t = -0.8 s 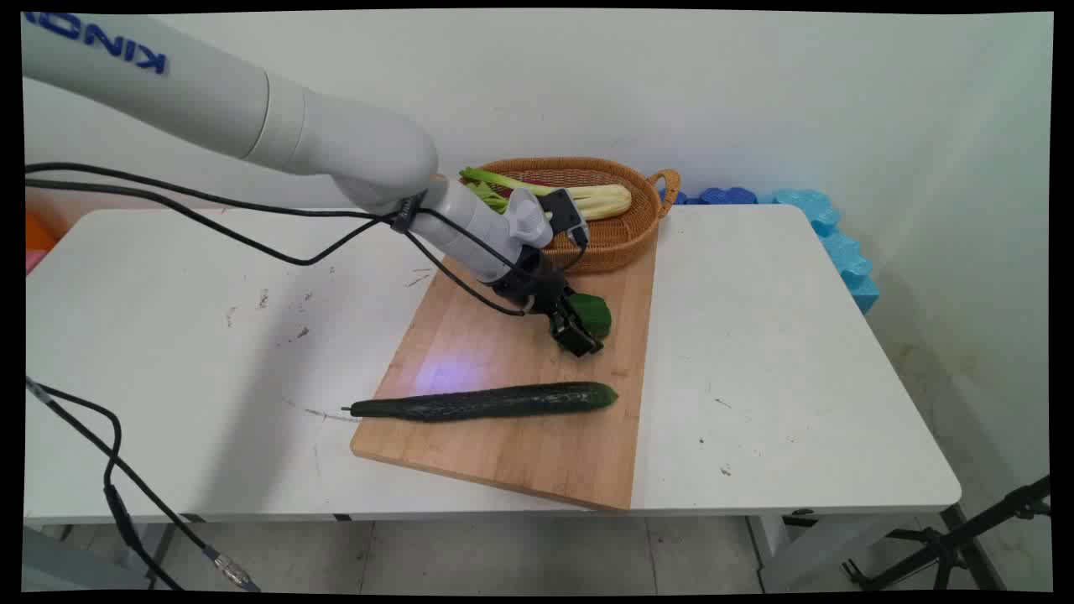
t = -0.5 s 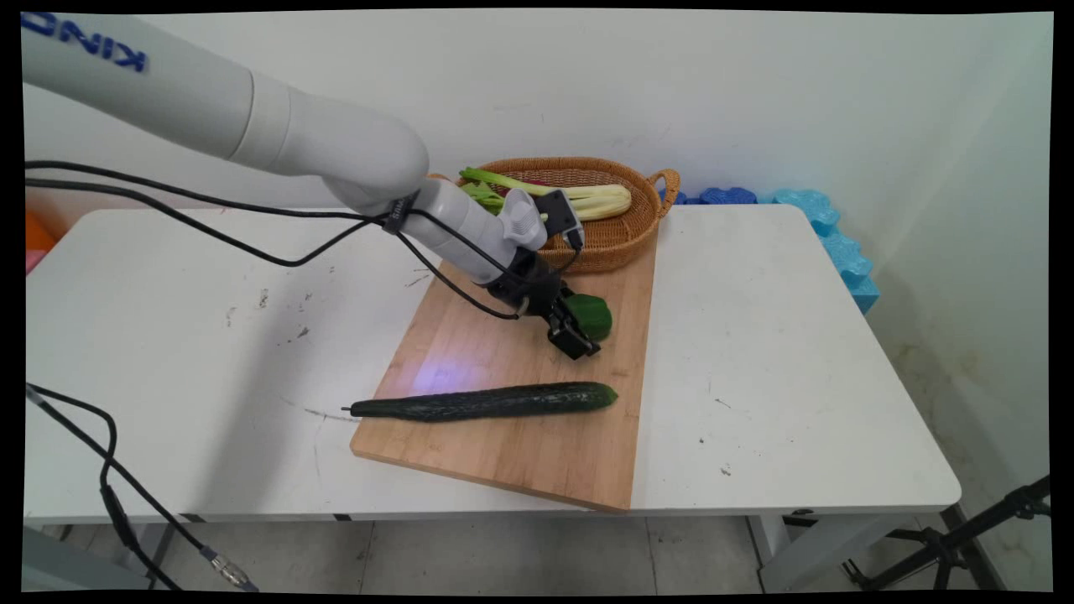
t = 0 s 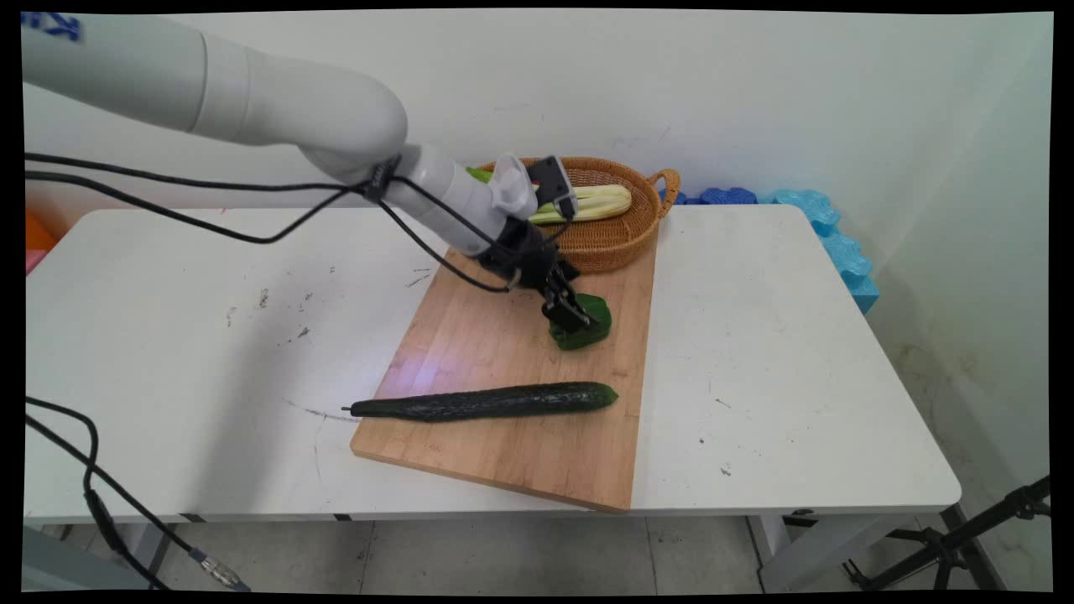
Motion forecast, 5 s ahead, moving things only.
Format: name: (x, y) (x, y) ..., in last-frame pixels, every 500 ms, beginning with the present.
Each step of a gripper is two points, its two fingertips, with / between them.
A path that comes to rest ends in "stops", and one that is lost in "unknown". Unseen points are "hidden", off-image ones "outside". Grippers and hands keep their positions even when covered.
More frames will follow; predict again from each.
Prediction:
brown potato: hidden (527, 245) (527, 245) (527, 245) (527, 245) (526, 245) (525, 245) (524, 241) (529, 235) (532, 221) (523, 221)
black robot gripper: (592, 329)/(581, 284) (584, 286)/(573, 241) (562, 254)/(551, 210) (543, 235)/(532, 195) (541, 240)/(523, 204) (547, 248)/(518, 217) (548, 251)/(517, 224) (548, 245)/(525, 227) (554, 238)/(531, 220) (556, 227)/(537, 206) (547, 230)/(534, 206)

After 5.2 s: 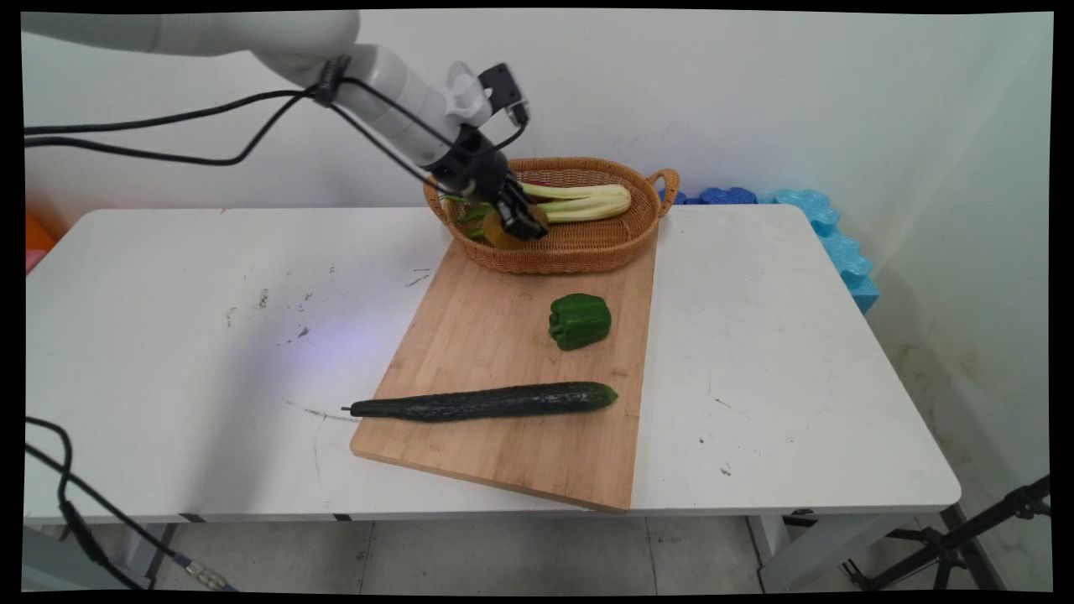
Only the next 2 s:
brown potato: (515, 226) (482, 266) (463, 300) (464, 311) (465, 320)
black robot gripper: (539, 237)/(529, 211) (504, 279)/(497, 252) (485, 314)/(480, 285) (484, 330)/(482, 292) (483, 344)/(483, 297)

